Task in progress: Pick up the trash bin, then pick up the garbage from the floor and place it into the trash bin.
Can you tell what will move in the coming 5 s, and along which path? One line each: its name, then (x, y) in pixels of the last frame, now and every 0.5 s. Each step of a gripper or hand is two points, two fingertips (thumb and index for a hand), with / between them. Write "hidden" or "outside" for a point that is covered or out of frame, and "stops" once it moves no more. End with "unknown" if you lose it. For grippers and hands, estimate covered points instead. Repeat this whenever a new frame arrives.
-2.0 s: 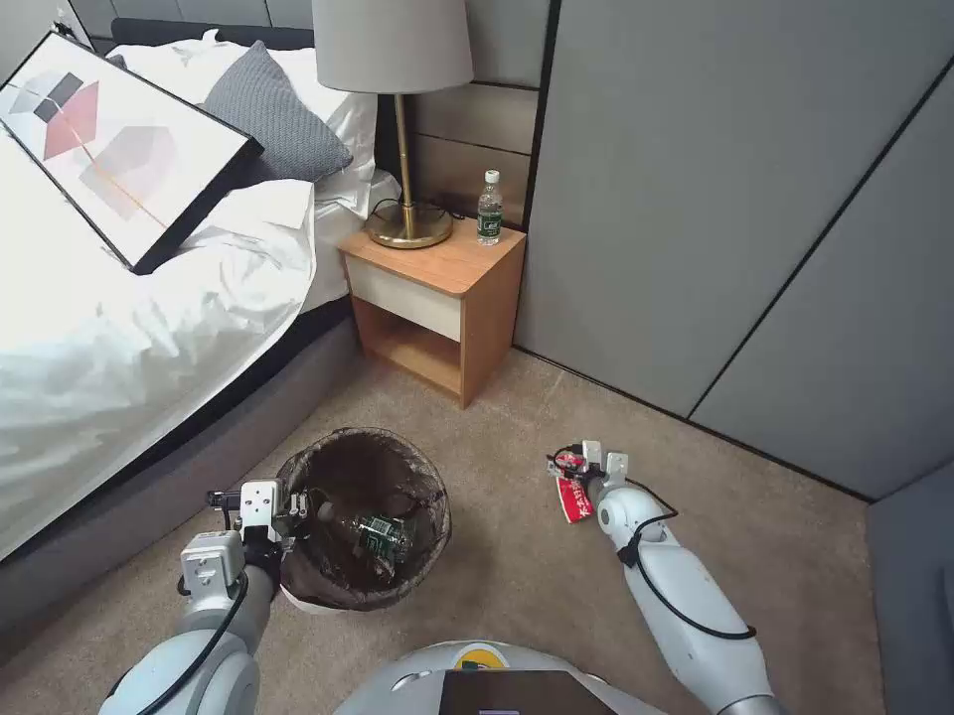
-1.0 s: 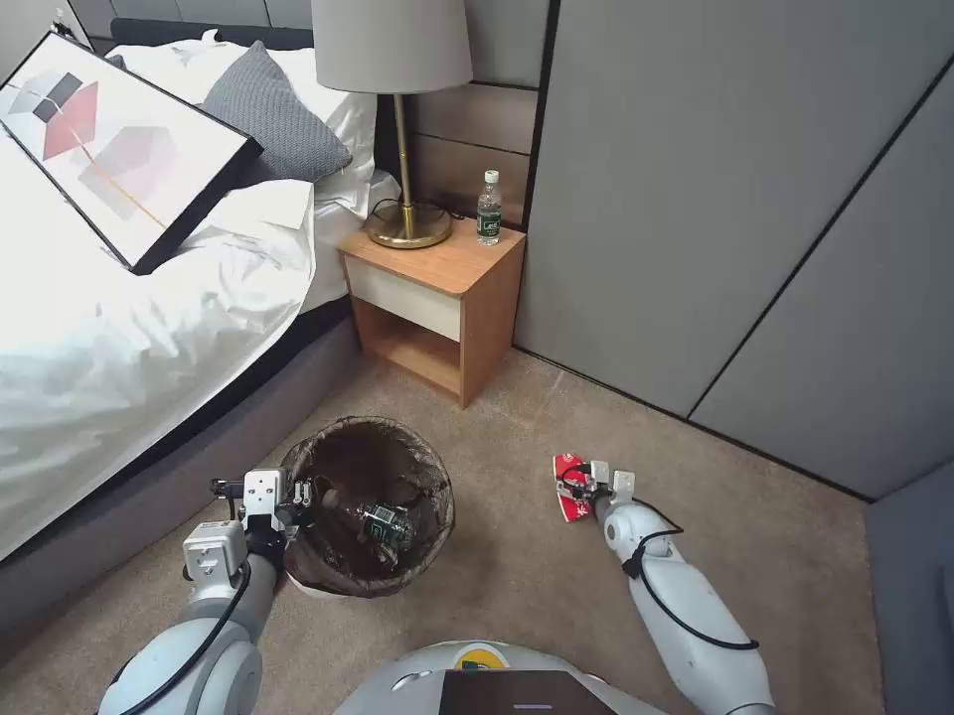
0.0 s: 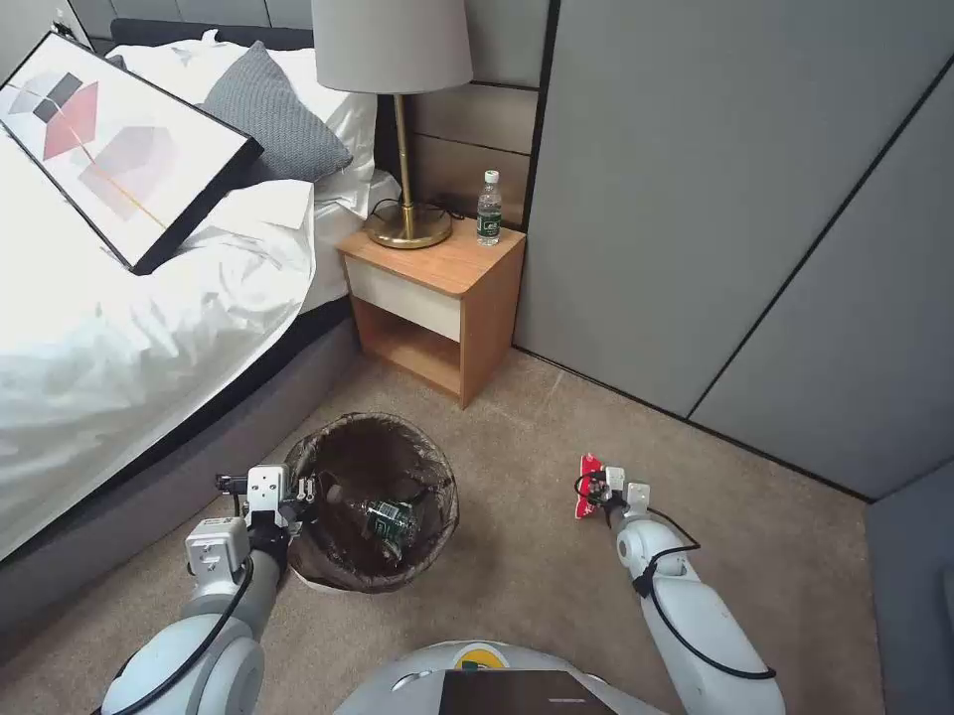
flattened red paper cup: (590, 486) (589, 430) (552, 393) (461, 384) (414, 422) (378, 470) (373, 478) stops
robot's right gripper: (593, 482)/(591, 481) (601, 443)/(599, 443) (557, 364)/(556, 365) (468, 361)/(467, 362) (390, 431)/(389, 433) (384, 464)/(362, 488) (408, 440)/(361, 487) (507, 377)/(454, 407) (652, 366)/(582, 377) (720, 437)/(639, 437) (712, 468)/(633, 464)

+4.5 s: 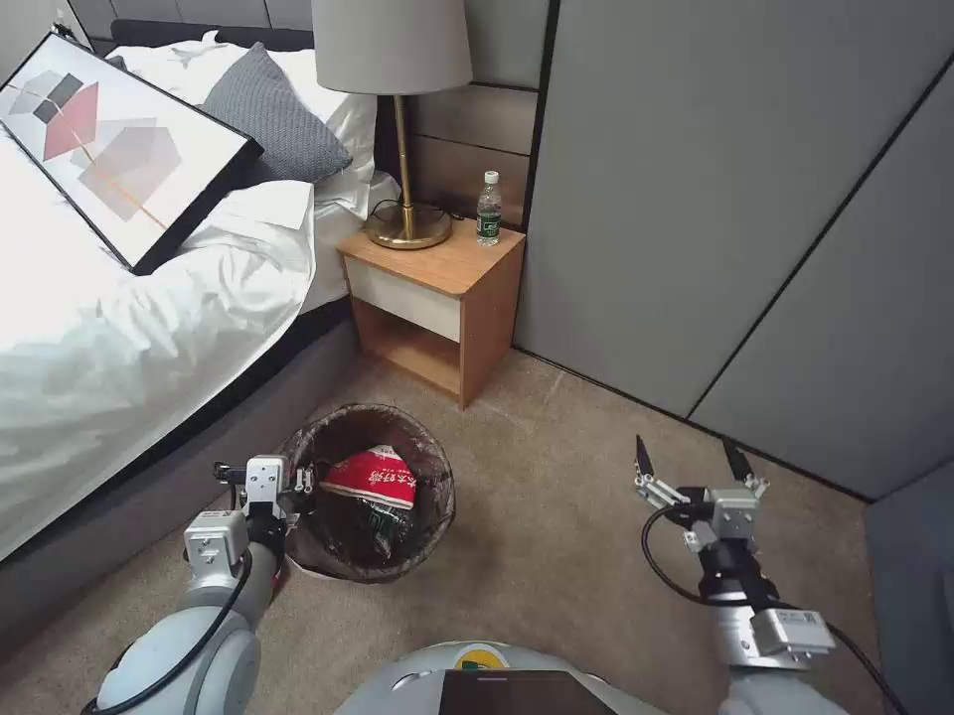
yellow snack wrapper: hidden hidden hidden (441, 483) (476, 483) (517, 486) (559, 496) stops
robot's right gripper: (720, 437)/(639, 437) (712, 468)/(633, 464) (716, 459)/(635, 456) (713, 458)/(634, 456) (709, 459)/(632, 457) (709, 460)/(632, 458) (708, 461)/(632, 458) (674, 460)/(609, 456) (626, 468)/(576, 461) (594, 475)/(549, 467) (605, 499)/(560, 490)

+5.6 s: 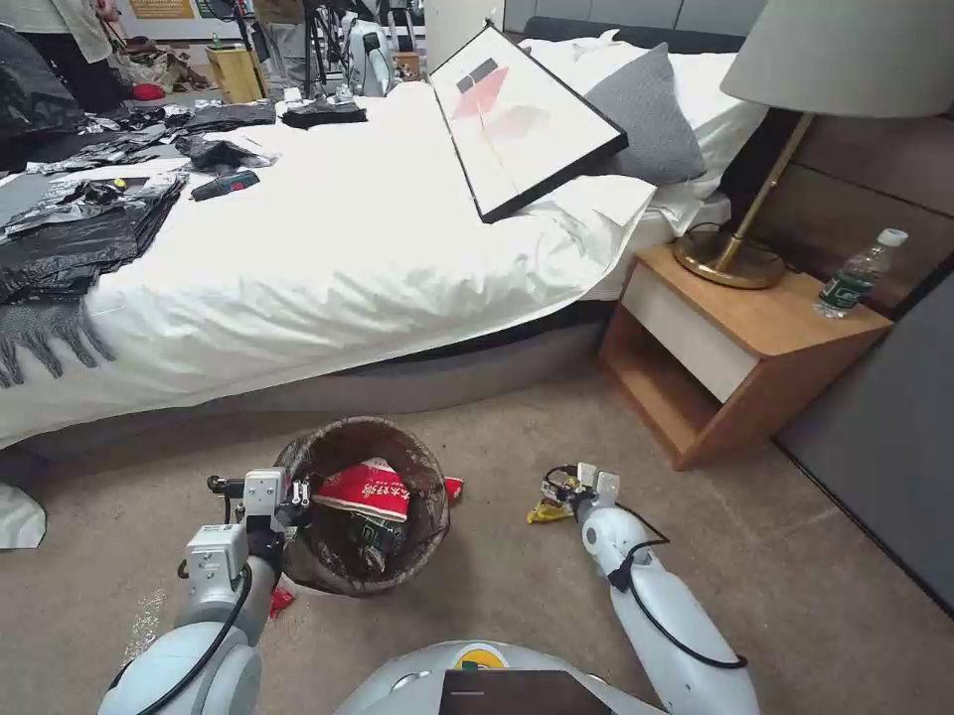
yellow snack wrapper: (565, 499) (564, 498) (563, 500) (565, 502) (566, 500) (568, 489) (561, 444) (530, 390) (468, 417) (406, 444) (385, 475)
seated person's hand: outside outside outside (39, 124)/(52, 134) (54, 131)/(67, 143) (53, 116)/(64, 127) (36, 88)/(46, 100) outside outside outside outside
robot's right gripper: (585, 490)/(543, 480) (593, 498)/(551, 486) (594, 504)/(553, 492) (594, 509)/(553, 497) (584, 503)/(560, 496) (576, 497)/(576, 497) (577, 428)/(577, 428) (530, 374)/(530, 374) (463, 376)/(463, 376) (391, 434)/(391, 434) (386, 453)/(369, 476)

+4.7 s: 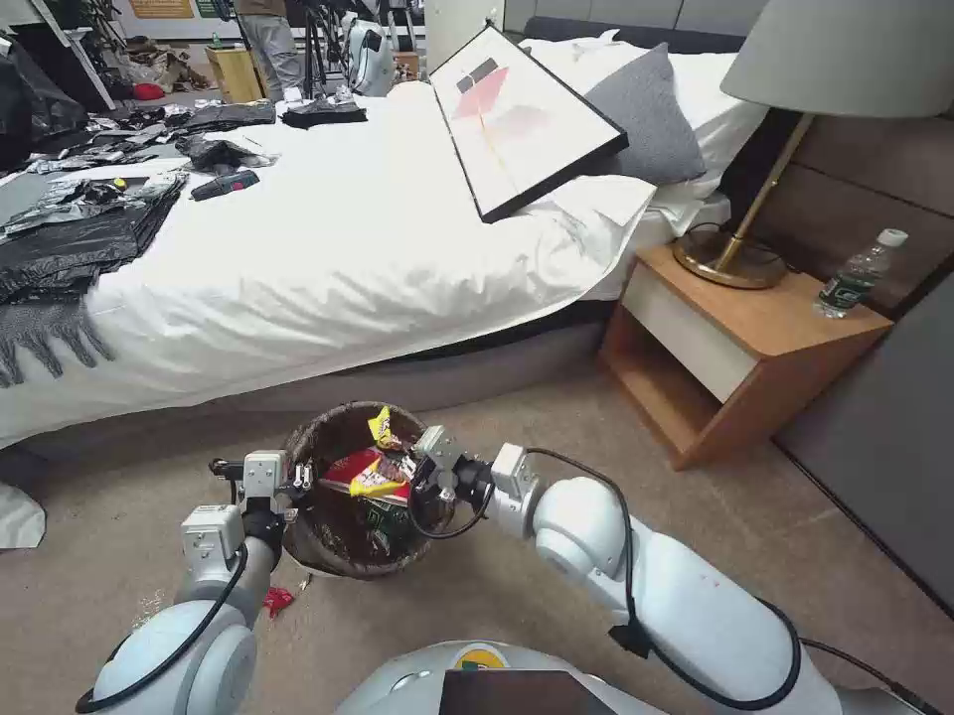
yellow snack wrapper: (382, 454) (374, 482) (358, 492) (355, 490) (353, 488) (354, 484) (357, 486) (356, 490) stops
crushed red and white paper cup: hidden hidden hidden hidden (434, 493) (443, 491) (464, 490) (492, 491) (527, 497) (566, 508) (606, 530)
seated person's hand: outside outside outside outside outside outside (80, 18)/(96, 35) (197, 36)/(209, 52) (303, 75)/(312, 90) (379, 97)/(384, 109) (442, 58)/(450, 65)
robot's right gripper: (382, 451)/(379, 454) (387, 454)/(361, 489) (395, 432)/(351, 487) (452, 358)/(401, 396) (577, 349)/(520, 366) (661, 366)/(593, 371) (675, 377)/(606, 379) (679, 384)/(610, 384) (685, 389)/(617, 389) (688, 391)/(620, 391) (696, 398)/(628, 398)

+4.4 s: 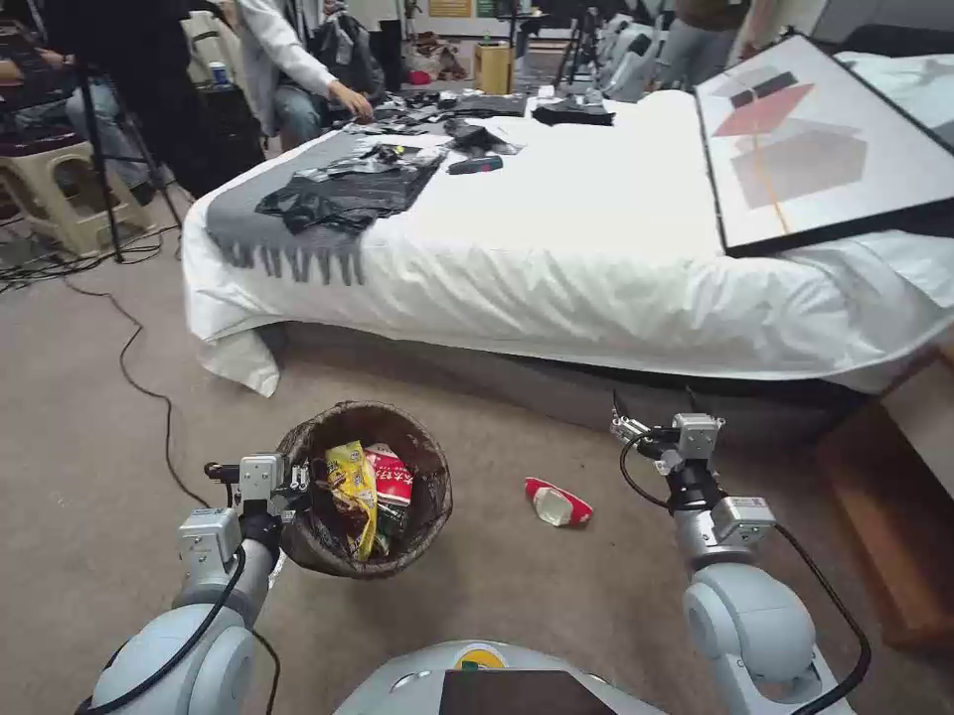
crushed red and white paper cup: (558, 504) (598, 525) (638, 547) (662, 560) (662, 560) (662, 560) (660, 558) (658, 553) (655, 549) (658, 516) (662, 477)
seated person's hand: (367, 104)/(371, 118) (430, 66)/(437, 74) (493, 28)/(503, 31) (525, 4)/(537, 4) outside (540, 7)/(549, 18) (541, 8)/(550, 19) (544, 9)/(553, 20) (546, 10)/(555, 21) (548, 23)/(555, 34) (549, 39)/(555, 51)
robot's right gripper: (686, 391)/(618, 391) (695, 398)/(627, 397) (702, 401)/(634, 400) (716, 441)/(655, 439) (698, 475)/(646, 476) (691, 526)/(642, 527) (672, 557)/(625, 559) (669, 561)/(628, 560) (657, 552)/(641, 552) (647, 544)/(647, 544) (658, 484)/(658, 484)

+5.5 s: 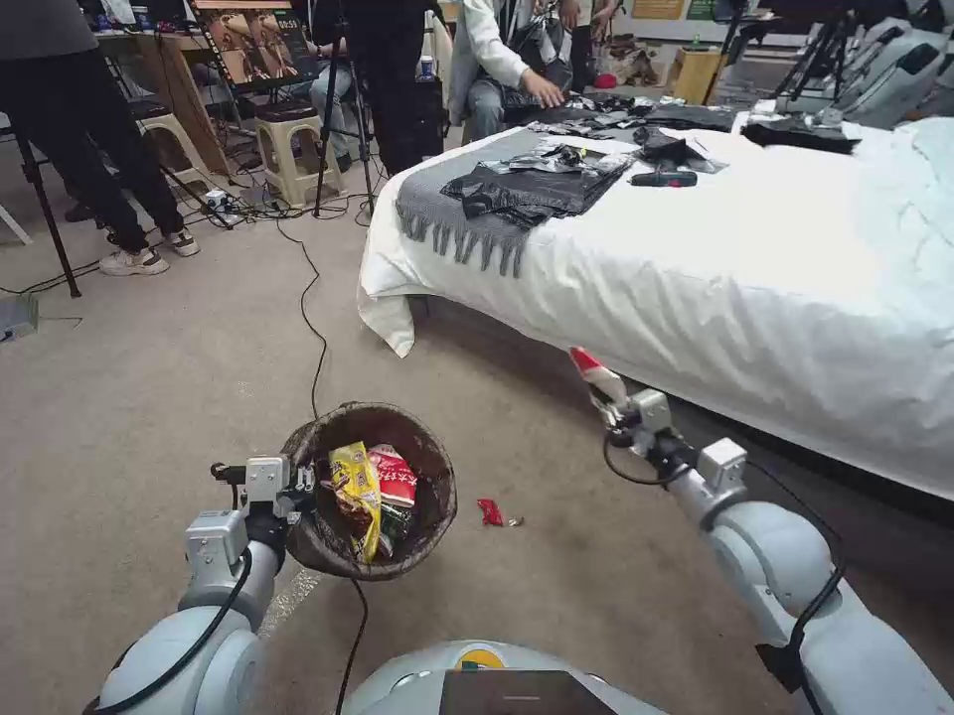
trash bin with dark liner: (368, 492) (367, 492) (367, 491) (367, 488) (370, 487) (372, 486) (368, 487) (357, 489) stops
flattened red paper cup: (380, 475) (379, 475) (379, 475) (380, 473) (382, 471) (382, 470) (377, 471) (367, 473) stops
crushed red and white paper cup: (601, 380) (492, 401) (403, 423) (389, 453) (390, 467) (395, 469) (392, 471) (381, 472) stops
seated person's hand: (555, 91)/(562, 103) (560, 95)/(565, 109) (563, 98)/(567, 114) (553, 97)/(562, 110) (558, 90)/(566, 105) (543, 50)/(554, 63) (534, 45)/(546, 56) (538, 78)/(546, 91) (537, 100)/(543, 113) stops
robot's left gripper: (310, 446)/(316, 445) (309, 445)/(314, 445) (306, 446)/(312, 446) (309, 442)/(314, 442) (311, 442)/(316, 442) (313, 441)/(318, 441) (307, 443)/(312, 443) (294, 445)/(299, 444) stops
robot's right gripper: (585, 384)/(584, 384) (460, 388)/(459, 389) (392, 447)/(392, 447) (389, 467)/(377, 486) (398, 453)/(364, 507) (420, 411)/(376, 469) (502, 349)/(451, 382) (557, 378)/(509, 401) (551, 441)/(510, 461) (546, 477)/(508, 499) (532, 477)/(497, 499)

